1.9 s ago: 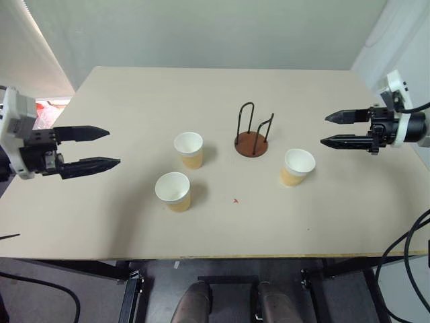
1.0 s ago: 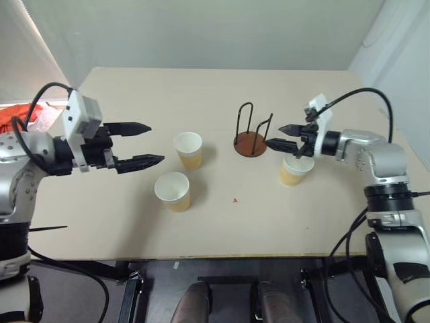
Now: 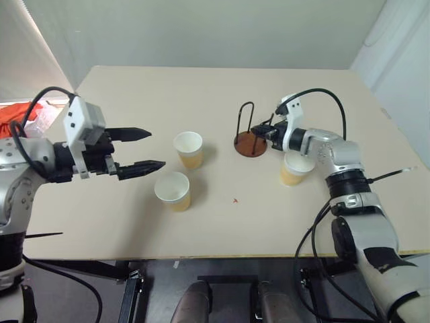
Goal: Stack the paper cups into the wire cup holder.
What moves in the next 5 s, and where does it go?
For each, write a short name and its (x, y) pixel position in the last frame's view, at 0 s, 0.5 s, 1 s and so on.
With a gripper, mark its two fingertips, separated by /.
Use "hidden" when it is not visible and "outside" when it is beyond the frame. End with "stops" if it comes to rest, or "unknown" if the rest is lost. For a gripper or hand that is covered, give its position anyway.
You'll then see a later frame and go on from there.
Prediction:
wire cup holder with wooden base: (252, 133) (242, 163) (231, 192) (233, 193) stops
yellow and white paper cup: (297, 167) (295, 166) (294, 166) (294, 166) (294, 166) (294, 166) (287, 143) (267, 156) (243, 178) (234, 186) (234, 186)
left gripper: (152, 134)/(166, 163) (158, 139)/(168, 170) (164, 144)/(171, 176) (169, 149)/(173, 183) (172, 153)/(175, 189) (175, 157)/(177, 194) (171, 156)/(175, 192) (167, 157)/(170, 193) (162, 158)/(166, 195) (163, 174)/(165, 204) (168, 190)/(170, 205)
right gripper: (257, 127)/(251, 129) (248, 157)/(244, 160) (239, 186)/(236, 190) (252, 179)/(251, 188) (269, 170)/(269, 184) (285, 161)/(287, 180) (288, 145)/(286, 154) (270, 147)/(275, 163) (248, 154)/(261, 182) (235, 149)/(250, 188) (229, 142)/(237, 181)

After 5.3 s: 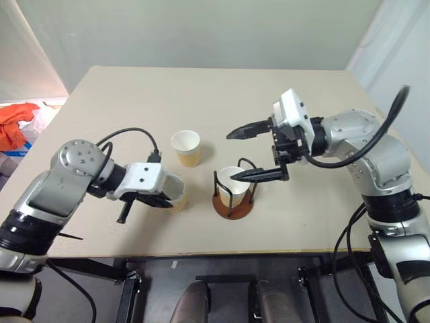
wire cup holder with wooden base: (235, 193) (239, 192) (240, 192) (246, 195) (249, 195) (250, 194) (254, 195) stops
yellow and white paper cup: (234, 186) (239, 186) (240, 187) (248, 189) (252, 189) (253, 188) (257, 190) stops
yellow and white paper cup: (170, 192) (192, 152) (246, 160) (248, 160) (252, 168) (254, 184) (257, 186) stops
yellow and white paper cup: (187, 149) (193, 148) (195, 149) (199, 149) (201, 149) (203, 148) (206, 148) (205, 149) (201, 147) (231, 140) (256, 147)
left gripper: (171, 199)/(173, 206) (189, 160)/(192, 168) (241, 168)/(241, 178) (243, 168)/(242, 176) (249, 159)/(242, 172) (249, 138)/(232, 160) (208, 129)/(202, 151) (207, 148)/(203, 165) (202, 148)/(203, 157) (227, 142)/(229, 152) (247, 150)/(249, 162)
right gripper: (226, 137)/(230, 177) (282, 149)/(278, 186) (337, 169)/(323, 207) (344, 168)/(327, 206) (348, 166)/(328, 203) (338, 159)/(321, 197) (312, 156)/(299, 193) (318, 155)/(303, 193) (366, 169)/(348, 208) (373, 177)/(353, 218) (369, 178)/(347, 220)

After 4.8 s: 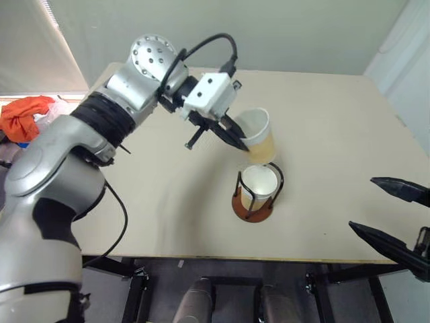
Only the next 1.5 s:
yellow and white paper cup: (255, 135) (258, 164) (259, 184) (253, 185)
left gripper: (247, 138)/(249, 151) (249, 168)/(249, 178) (265, 161)/(245, 179) (193, 139)/(189, 159)
right gripper: (370, 180)/(349, 223) (366, 176)/(343, 217) (361, 170)/(339, 211) (343, 143)/(335, 181)

